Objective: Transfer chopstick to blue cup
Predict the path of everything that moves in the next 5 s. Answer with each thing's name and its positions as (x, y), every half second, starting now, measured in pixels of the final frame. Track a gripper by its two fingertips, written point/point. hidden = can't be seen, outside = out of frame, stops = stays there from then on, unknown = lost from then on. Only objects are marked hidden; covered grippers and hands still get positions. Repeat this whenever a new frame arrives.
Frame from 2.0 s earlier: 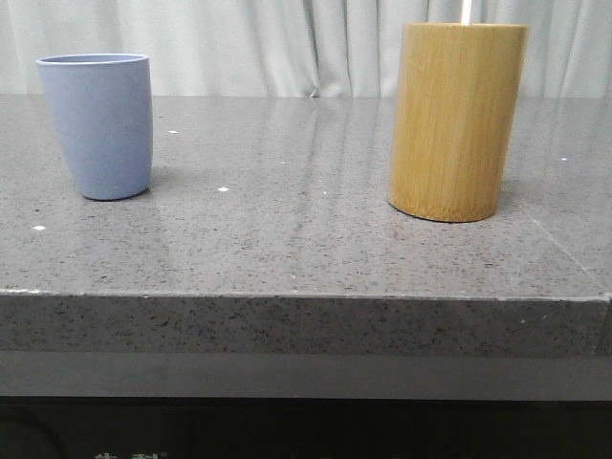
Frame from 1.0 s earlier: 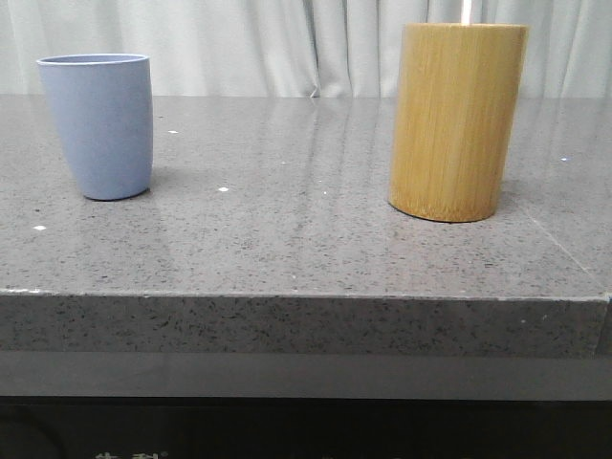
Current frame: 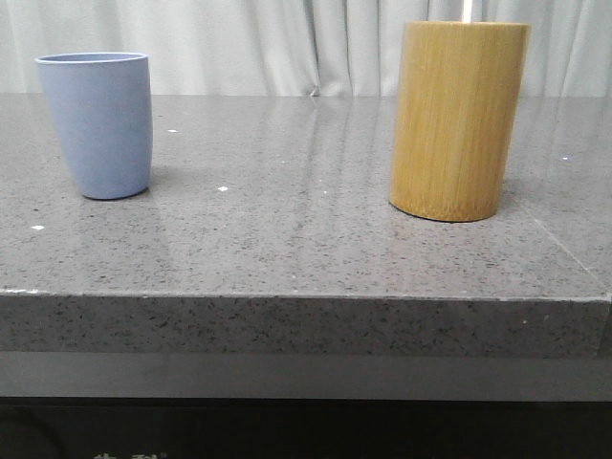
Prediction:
blue cup: (101, 126) (101, 126) (101, 126) (101, 126) (101, 126) (101, 126) (103, 126) (124, 103) (200, 65) (239, 95) (278, 125)
black gripper: outside outside outside outside outside (121, 42)/(217, 39) (104, 110)/(198, 109) (138, 104)/(194, 100) (231, 68)/(252, 59) (269, 87)/(291, 79) (307, 106)/(331, 100)

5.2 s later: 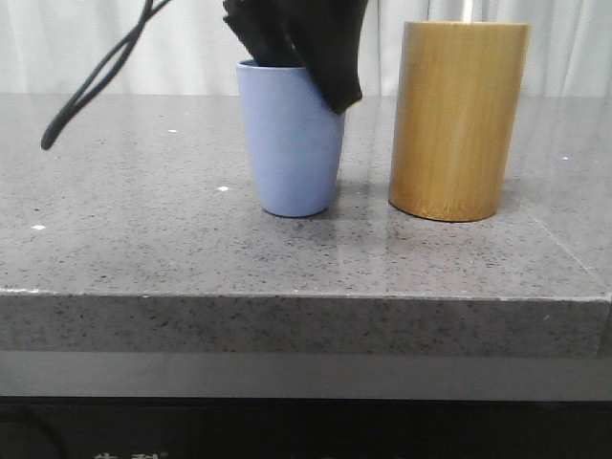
pink chopstick: (462, 67) (462, 67) (462, 67) (462, 67) (462, 67) (462, 67) (462, 67) (463, 45) (400, 42) (321, 45) (277, 62)

